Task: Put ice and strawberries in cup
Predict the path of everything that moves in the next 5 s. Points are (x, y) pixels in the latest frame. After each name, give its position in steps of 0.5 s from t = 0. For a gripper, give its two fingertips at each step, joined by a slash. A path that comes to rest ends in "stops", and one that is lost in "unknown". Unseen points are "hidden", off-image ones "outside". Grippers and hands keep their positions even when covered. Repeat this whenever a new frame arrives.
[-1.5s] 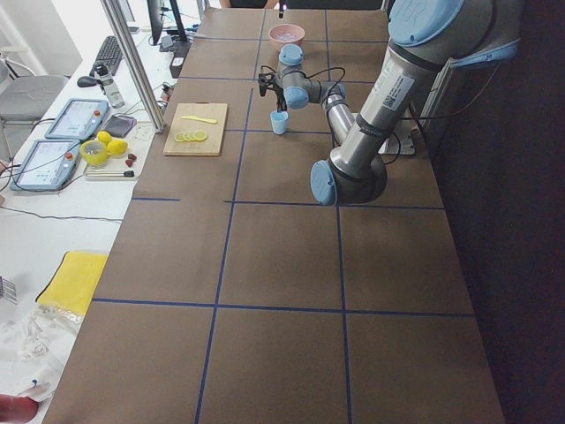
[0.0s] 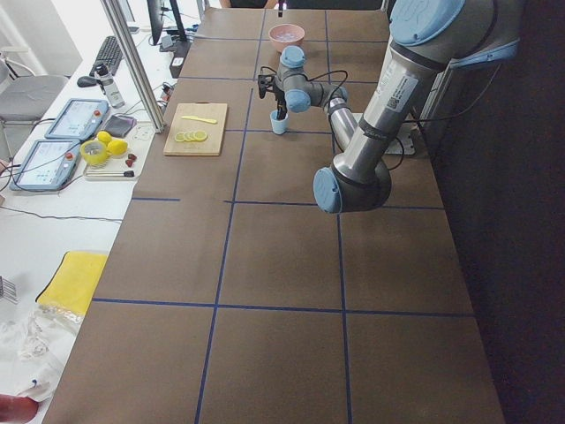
black robot gripper: (280, 119)/(280, 117) (263, 178)/(266, 175) (246, 236)/(253, 233) (229, 295)/(240, 291) (235, 304)/(244, 299) (243, 308)/(250, 302) stops

